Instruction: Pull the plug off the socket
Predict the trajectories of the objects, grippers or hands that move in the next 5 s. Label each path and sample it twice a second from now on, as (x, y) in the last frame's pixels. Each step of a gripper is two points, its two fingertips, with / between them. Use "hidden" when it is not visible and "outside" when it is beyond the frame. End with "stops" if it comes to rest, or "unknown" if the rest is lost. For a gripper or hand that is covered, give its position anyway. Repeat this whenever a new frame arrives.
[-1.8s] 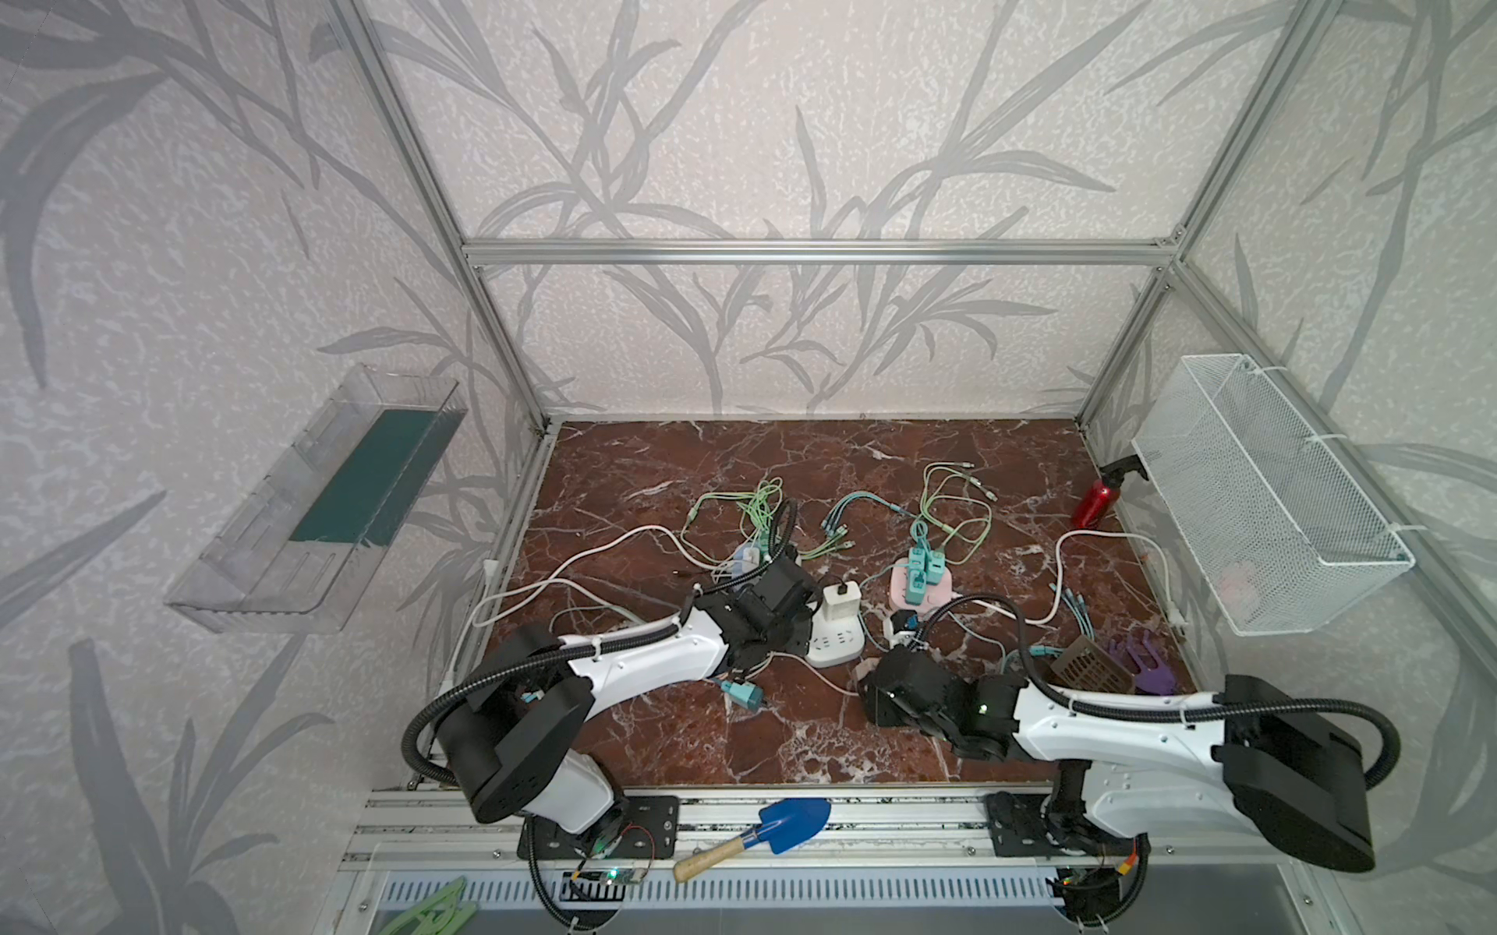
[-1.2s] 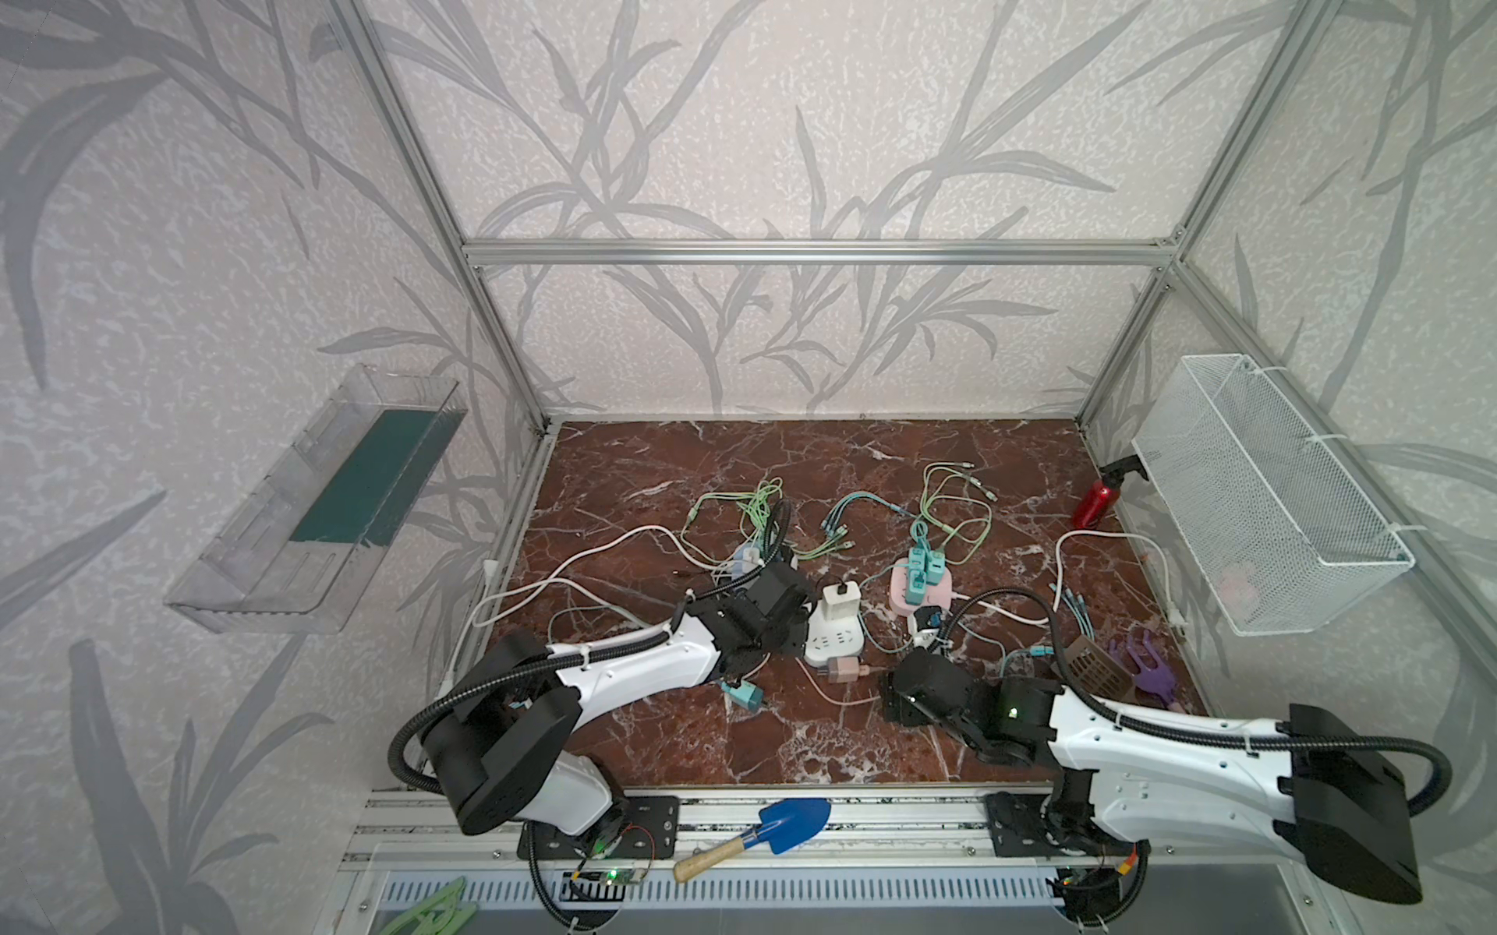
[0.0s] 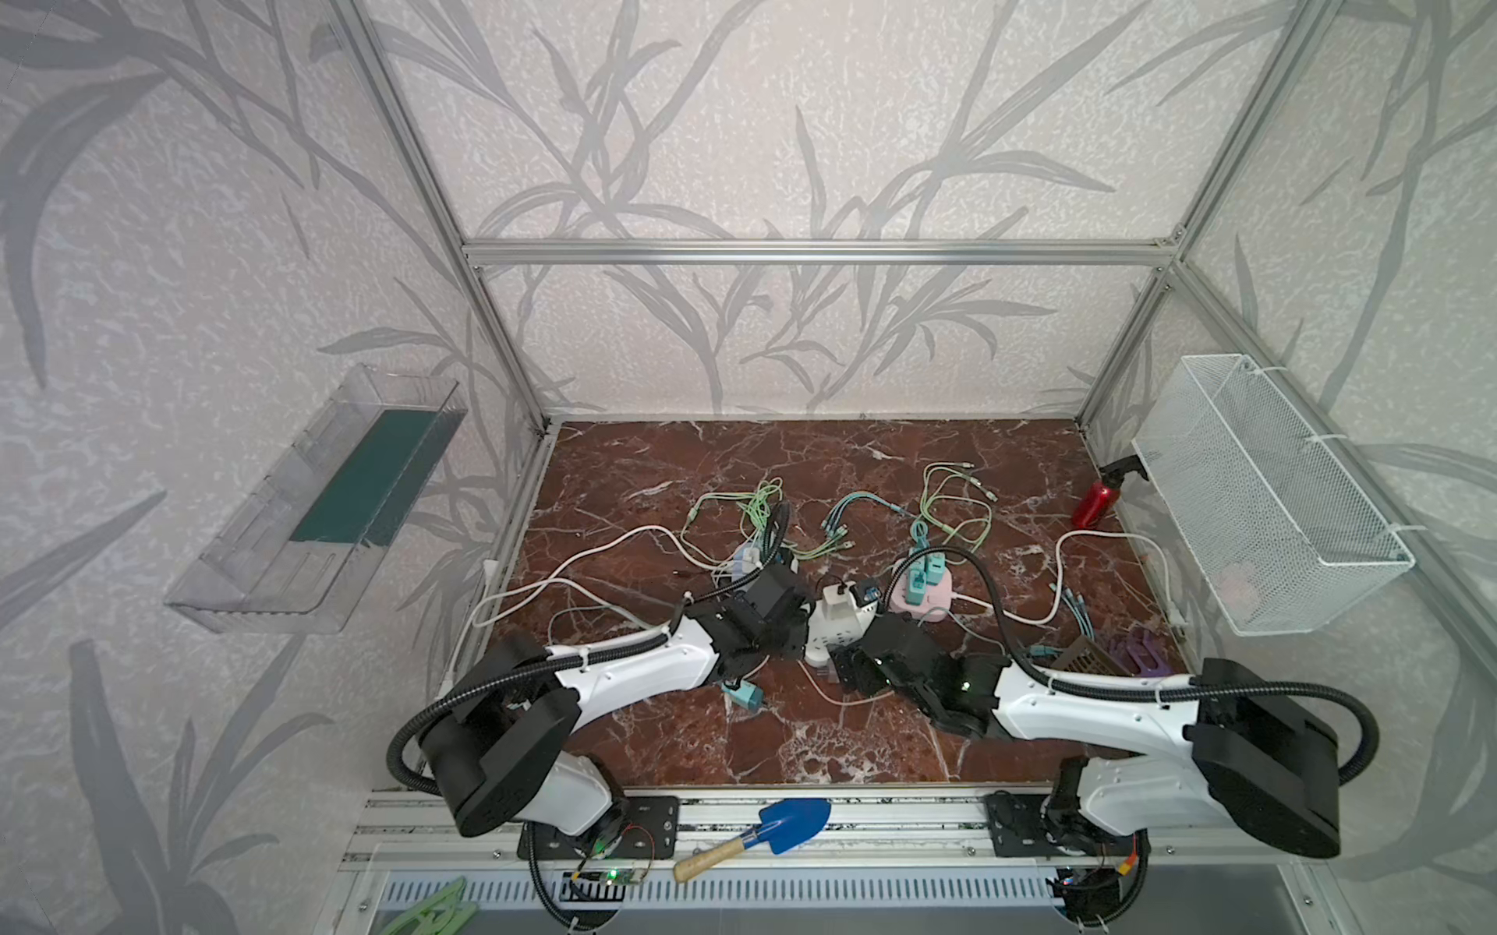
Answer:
robot's right gripper: (831, 645)/(877, 622) (822, 626)/(862, 606) (824, 614)/(859, 599) stops

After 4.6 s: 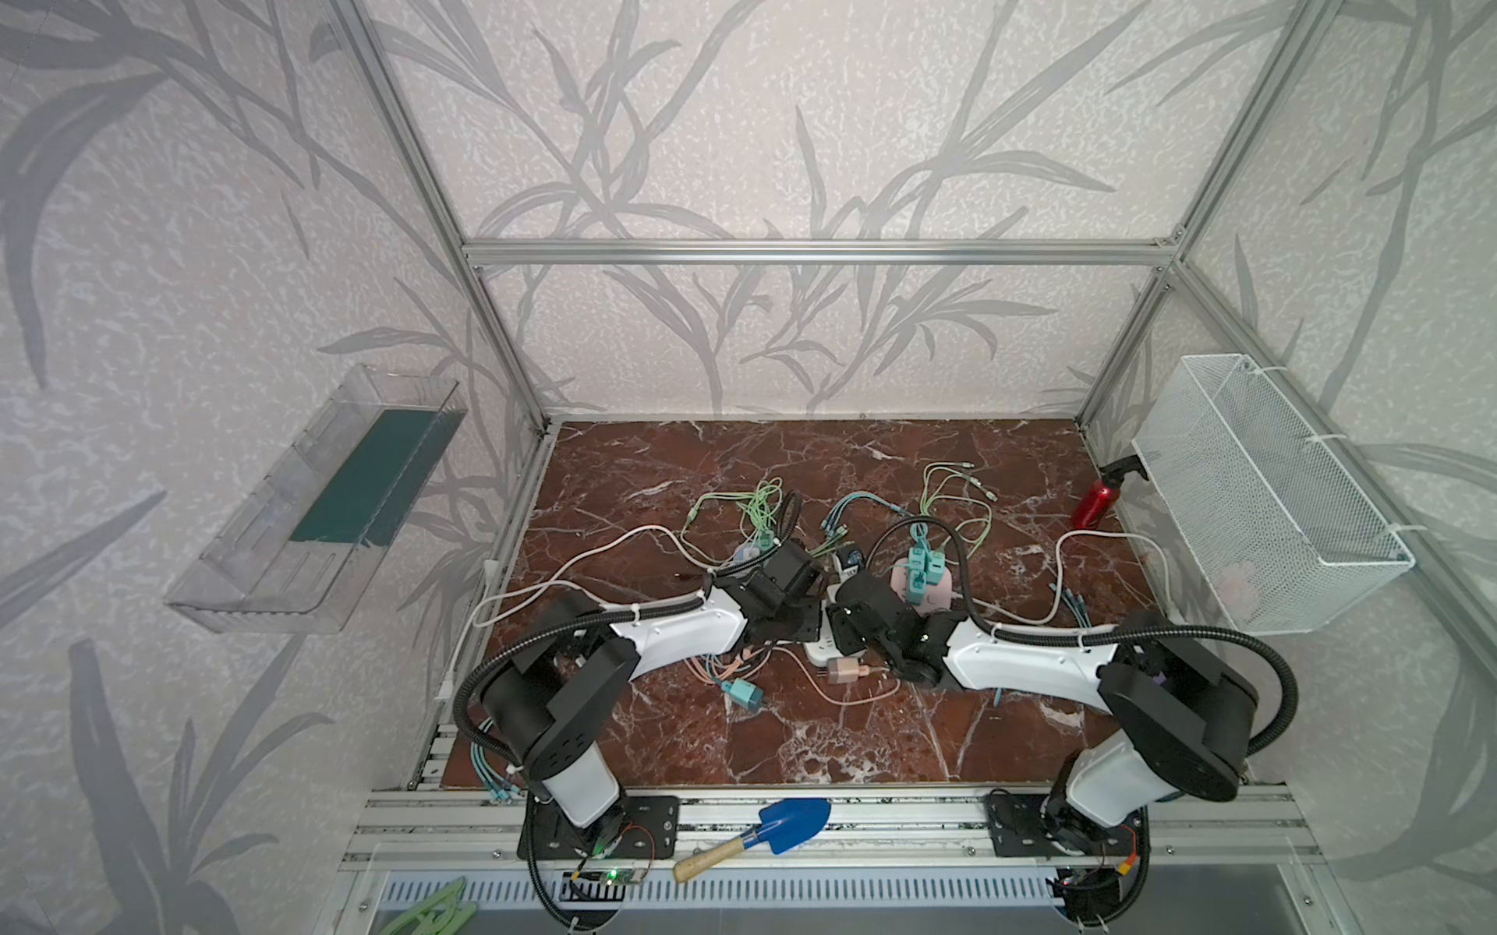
robot's left gripper: (801, 620)/(817, 621) (801, 620)/(817, 621) (800, 620)/(816, 622) (782, 634)/(799, 636) (768, 620)/(791, 623) (737, 606)/(770, 609) (718, 600)/(748, 600) (713, 588)/(742, 585) (706, 551)/(736, 548) (724, 544)/(742, 543) (741, 545)/(753, 545)
robot's right gripper: (827, 610)/(855, 600) (827, 608)/(855, 597) (824, 605)/(852, 592) (812, 584)/(839, 572) (809, 581)/(835, 570) (817, 584)/(843, 574) (820, 583)/(846, 575) (820, 588)/(851, 580) (821, 588)/(853, 578) (790, 574)/(811, 566) (768, 580)/(786, 572)

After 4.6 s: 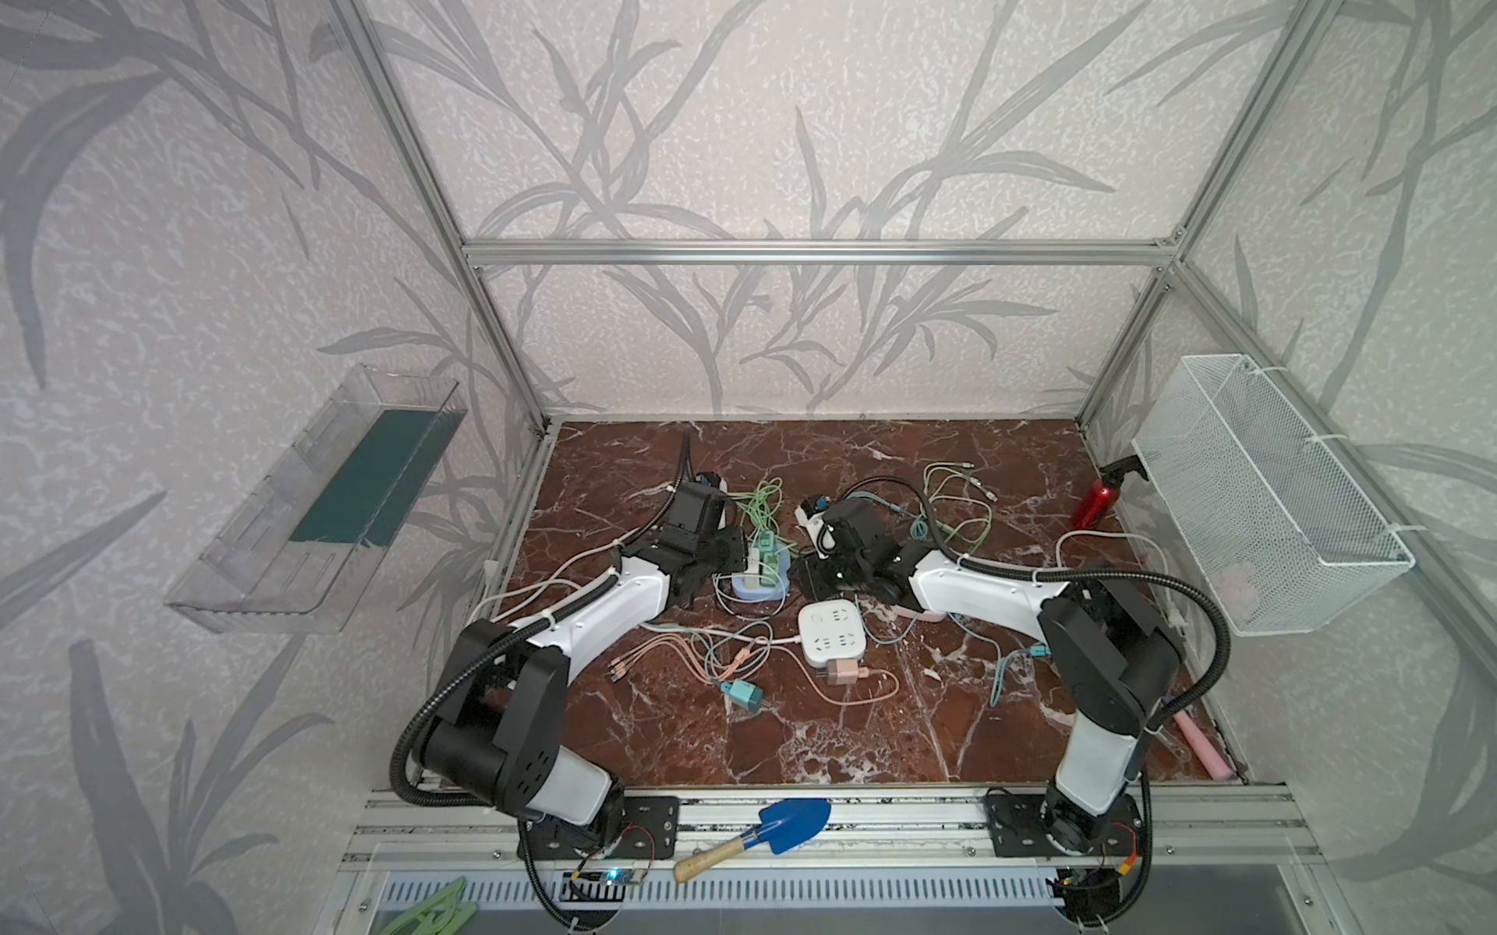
robot's right gripper: (788, 575)/(808, 567) (766, 579)/(784, 571) (763, 580)/(782, 571) (764, 580)/(784, 571) (762, 580)/(782, 571) (760, 577)/(780, 568) (756, 575)/(776, 565) (758, 574)/(780, 564) (769, 581)/(791, 571) (781, 576)/(799, 570) (781, 569)/(800, 565)

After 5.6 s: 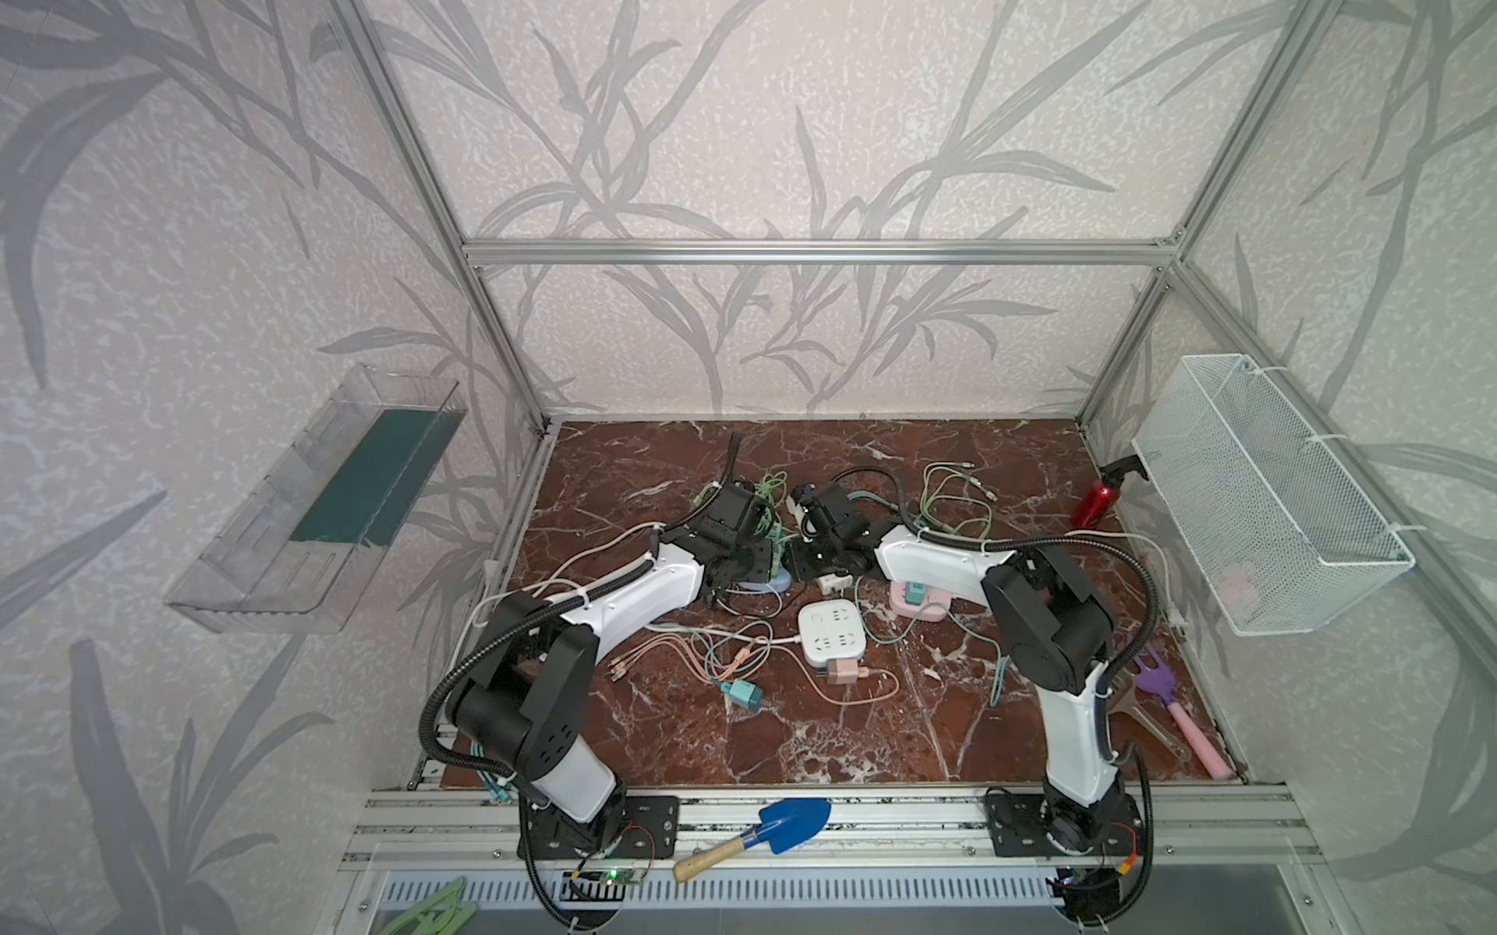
robot's left gripper: (752, 557)/(764, 558) (754, 554)/(766, 555) (754, 554)/(766, 555) (751, 554)/(763, 555) (750, 554)/(762, 555) (746, 544)/(758, 545) (700, 544)/(713, 542) (668, 550)/(679, 545) (641, 543)/(650, 536) (650, 557)/(657, 549) (649, 567)/(660, 555)

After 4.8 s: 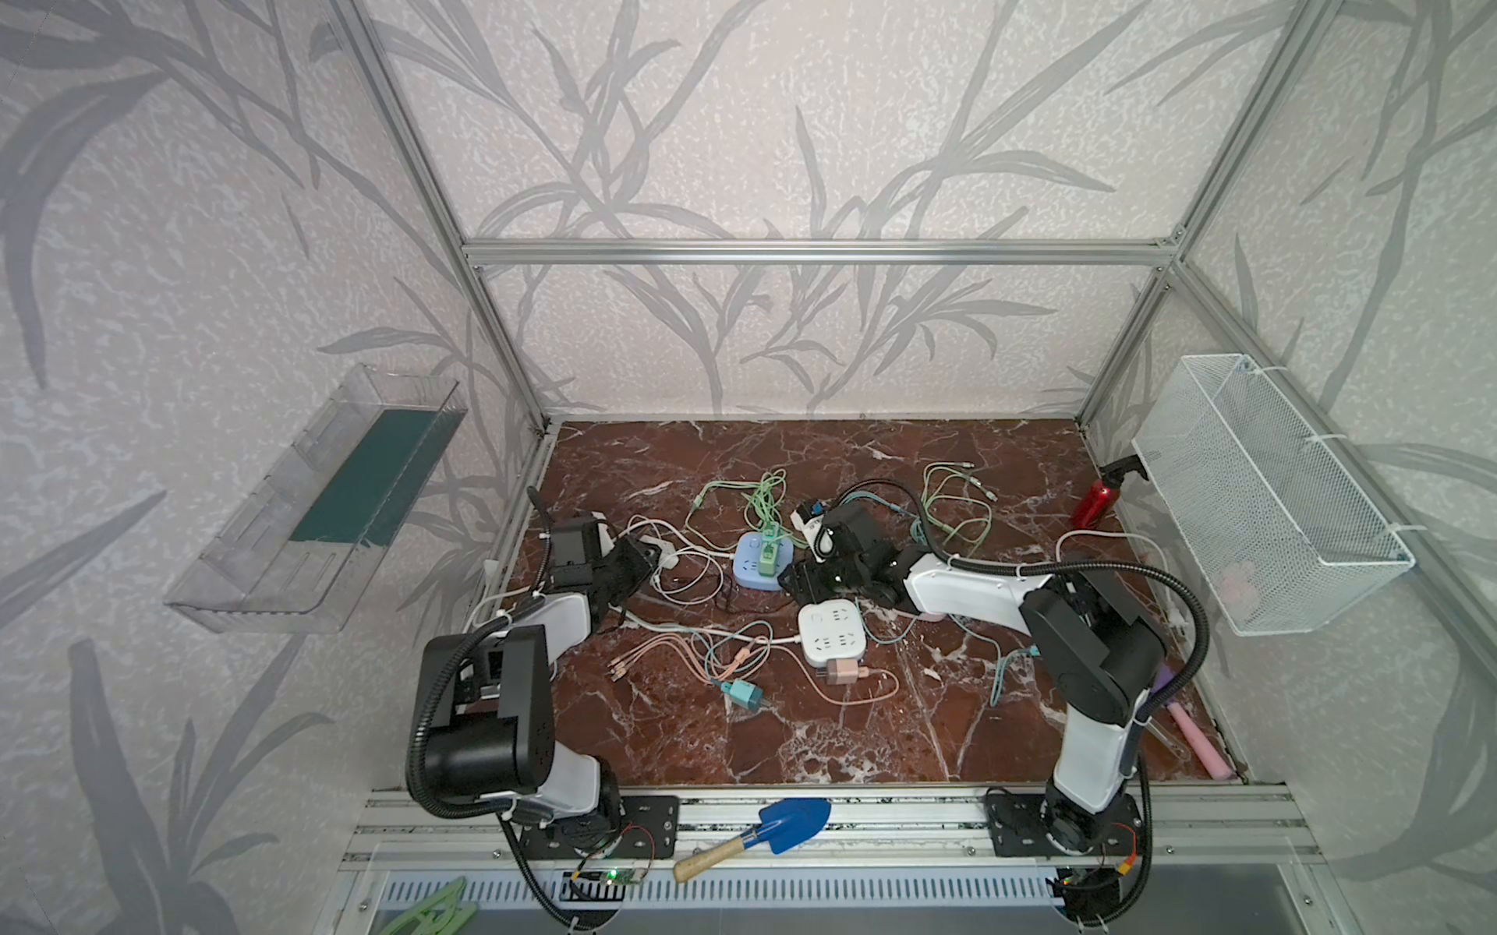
robot's left gripper: (651, 558)/(659, 549) (644, 577)/(660, 561) (613, 568)/(638, 547) (625, 551)/(660, 535) (697, 563)/(732, 558) (738, 569)/(770, 568) (754, 563)/(781, 564) (759, 561)/(782, 563) stops

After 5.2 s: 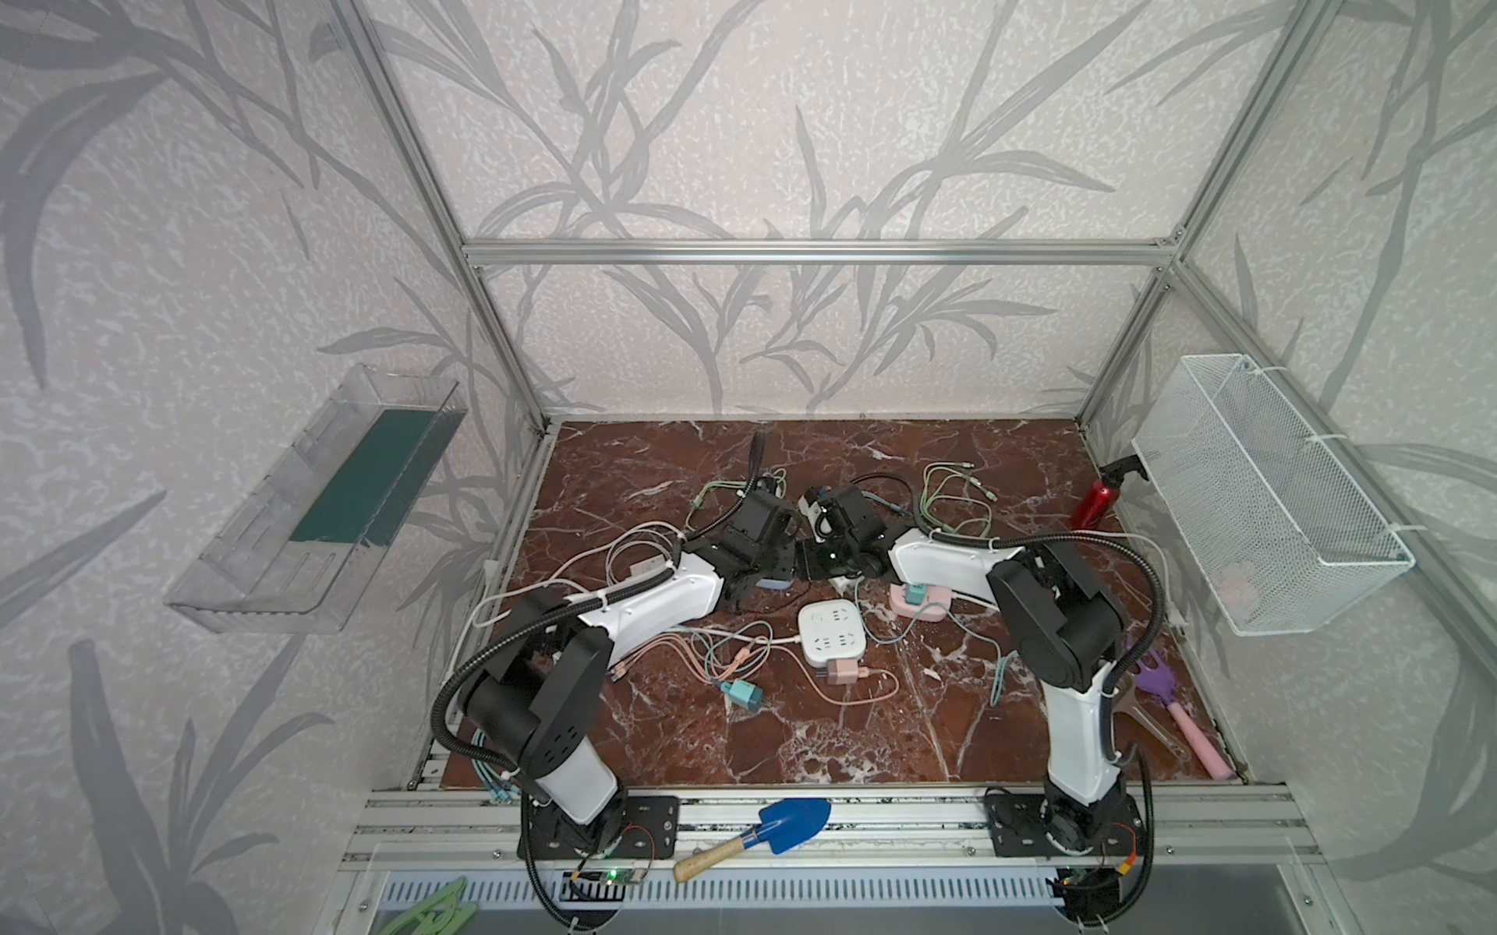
green plug with green cable: hidden hidden hidden hidden hidden (718, 505) (698, 482) (697, 441) (729, 420) (731, 443) (704, 496)
robot's left gripper: (773, 547)/(785, 548) (769, 545)/(782, 546) (757, 539)/(770, 540) (724, 540)/(736, 538) (703, 543)/(714, 540) (717, 504)/(728, 501) (688, 493)/(698, 488) (694, 443)/(702, 437) (750, 414)/(757, 410) (721, 446)/(729, 441) (702, 503)/(710, 496)
robot's right gripper: (788, 564)/(806, 561) (785, 566)/(807, 562) (780, 573)/(806, 567) (779, 567)/(805, 560) (778, 566)/(805, 559) (780, 565)/(806, 557) (778, 558)/(805, 548) (771, 547)/(799, 535) stops

